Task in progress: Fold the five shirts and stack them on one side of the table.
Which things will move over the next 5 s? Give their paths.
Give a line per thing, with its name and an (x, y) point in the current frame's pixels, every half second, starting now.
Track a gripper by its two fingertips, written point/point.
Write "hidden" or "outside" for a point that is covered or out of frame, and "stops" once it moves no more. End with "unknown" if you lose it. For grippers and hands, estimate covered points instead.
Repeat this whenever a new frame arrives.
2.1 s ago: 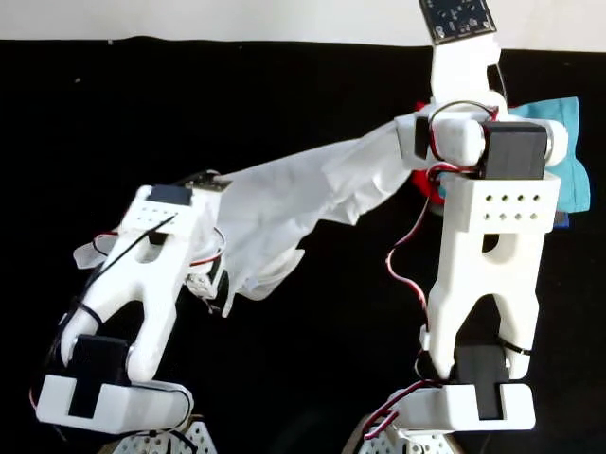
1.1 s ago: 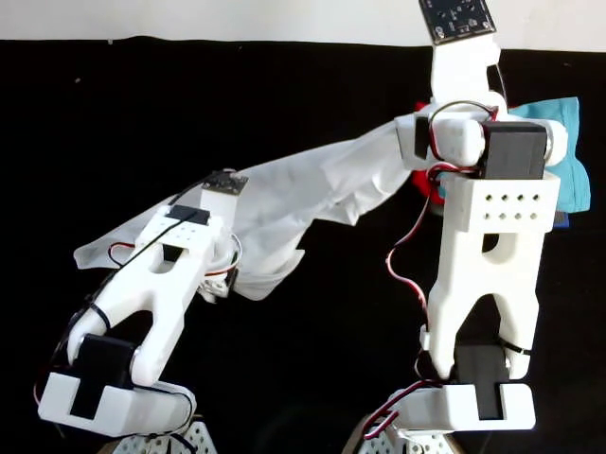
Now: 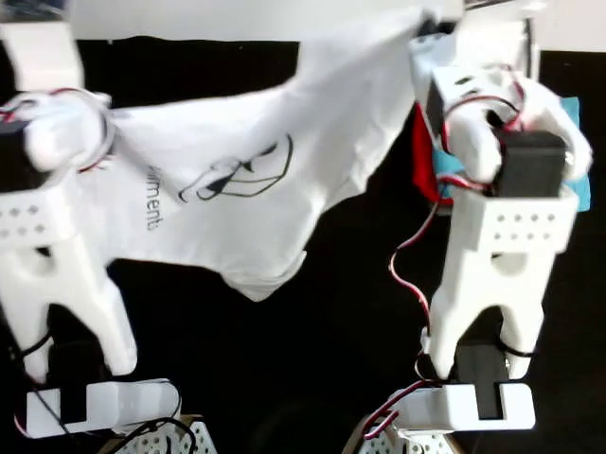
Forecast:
white printed T-shirt: (262, 163) (286, 166) (310, 170) (302, 168) (246, 156) (241, 153) (241, 180) (241, 192) (241, 196) (241, 201) (241, 201)
left gripper: (106, 121)/(100, 122) (82, 146)/(76, 146) (57, 171)/(51, 169) (45, 157)/(39, 156) (52, 86)/(46, 87) (76, 103)/(70, 104) (102, 156)/(96, 157) (116, 191)/(110, 192) (121, 212)/(115, 213) (122, 235)/(116, 236) (121, 234)/(110, 236)
right gripper: (427, 19)/(435, 19) (475, 13)/(483, 15) (522, 8)/(531, 11) (506, 5)/(515, 7) (395, 5)/(402, 5) (346, 9)/(353, 8) (342, 105)/(348, 104) (342, 164)/(348, 162) (344, 197)/(350, 195) (346, 228)/(354, 225) (349, 236)/(361, 232)

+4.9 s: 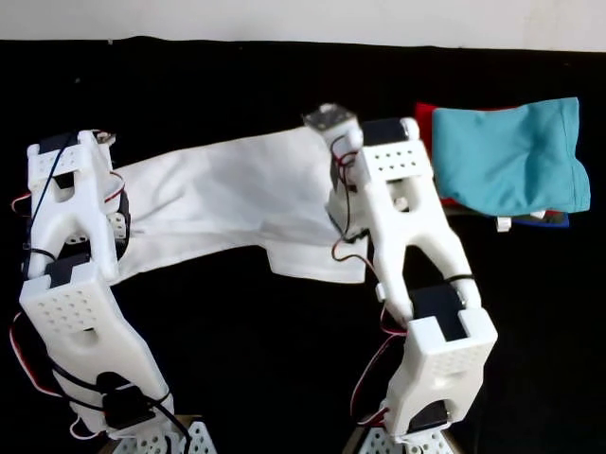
white printed T-shirt: (241, 201) (241, 201) (241, 201) (241, 201) (239, 201) (228, 201) (226, 201) (220, 202) stops
left gripper: (123, 236)/(115, 237) (111, 228)/(90, 231) (124, 224)/(103, 227) (107, 224)/(88, 227) (117, 217)/(99, 219) (96, 207)/(79, 212) (98, 204)/(80, 210) (102, 252)/(84, 256) (87, 234)/(71, 238) (113, 231)/(96, 234) (121, 245)/(102, 248)
right gripper: (349, 241)/(359, 238) (349, 214)/(371, 207) (338, 202)/(360, 196) (336, 203)/(358, 197) (329, 212)/(350, 205) (348, 215)/(369, 209) (334, 205)/(355, 199) (330, 208)/(351, 201) (337, 202)/(358, 196) (299, 242)/(320, 230) (300, 278)/(320, 260)

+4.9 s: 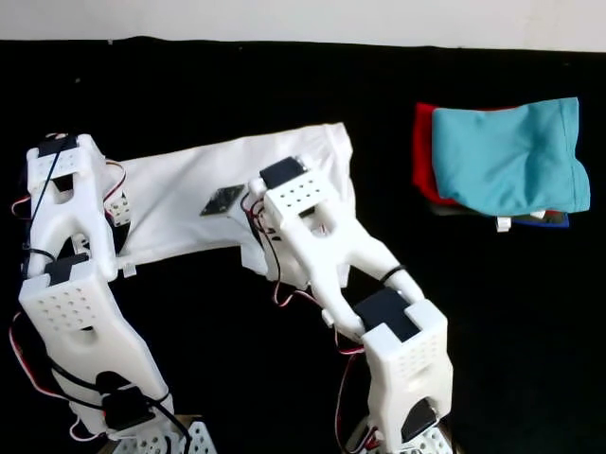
left gripper: (121, 245)/(102, 248) (121, 245)/(102, 248) (121, 245)/(102, 248) (121, 245)/(102, 248) (121, 245)/(102, 248) (121, 245)/(102, 248) (121, 243)/(101, 246) (117, 231)/(92, 236) (114, 219)/(83, 225) (109, 223)/(75, 229) (104, 230)/(67, 237)
right gripper: (299, 282)/(321, 263) (302, 263)/(317, 250) (304, 243)/(312, 237) (304, 208)/(310, 205) (302, 163)/(309, 160) (285, 176)/(298, 170) (269, 195)/(289, 185) (277, 174)/(297, 166) (285, 154)/(305, 146) (322, 157)/(340, 150) (365, 166)/(383, 161)

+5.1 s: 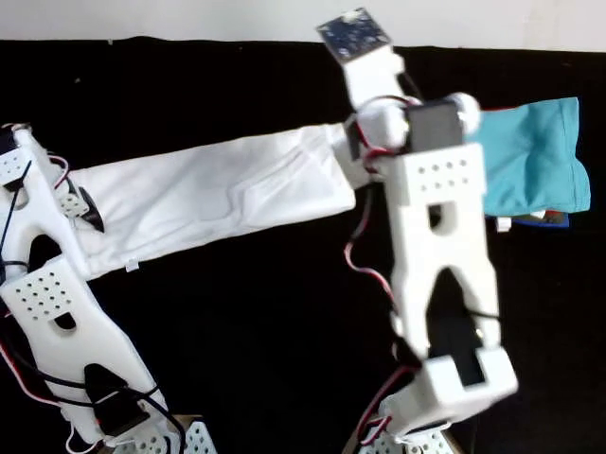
white printed T-shirt: (209, 195) (149, 213) (124, 221) (148, 212) (173, 204) (179, 201) stops
left gripper: (103, 232)/(65, 238) outside outside outside (230, 184)/(224, 183) (236, 186)/(226, 184) (243, 189)/(229, 186) (246, 189)/(227, 184) (198, 197)/(178, 193) (140, 253)/(127, 253) (134, 276)/(125, 277)
right gripper: (374, 167)/(391, 163) (384, 224)/(396, 221) (392, 268)/(400, 266) (397, 293)/(405, 291) (402, 318)/(409, 317) (403, 323)/(410, 322) (403, 323)/(410, 322) (403, 323)/(410, 322) (403, 323)/(410, 322) (403, 323)/(410, 322) (370, 274)/(378, 271)

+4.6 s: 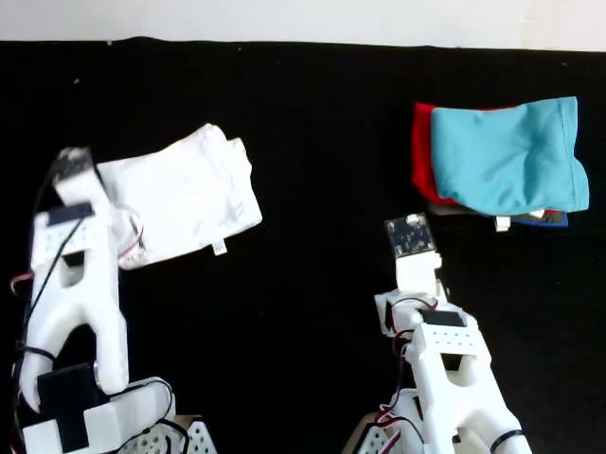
white printed T-shirt: (181, 198) (181, 198) (181, 198) (181, 198) (181, 197) (205, 188) (267, 168) (329, 148) (402, 131) (466, 143) (497, 145)
left gripper: (128, 267)/(117, 267) (135, 278)/(127, 280) (141, 288)/(135, 290) stops
right gripper: (403, 323)/(410, 322) (361, 262)/(371, 259) (306, 201)/(322, 194) (240, 178)/(265, 166) (225, 182)/(241, 174) (249, 174)/(256, 171) (306, 147)/(312, 145) (363, 120)/(369, 119) (428, 103)/(435, 103) (522, 132)/(528, 134) (561, 151)/(567, 153)

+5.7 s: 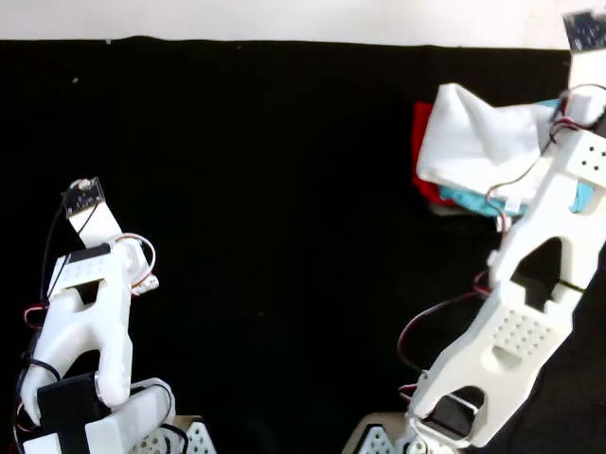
right gripper: (559, 139)/(578, 145) (503, 130)/(525, 134) (525, 145)/(544, 150) (529, 121)/(550, 126) (533, 97)/(555, 102) (532, 86)/(554, 91) (557, 104)/(577, 110) (574, 127)/(591, 134) (558, 166)/(575, 174) (546, 191)/(563, 199) (543, 192)/(559, 201)

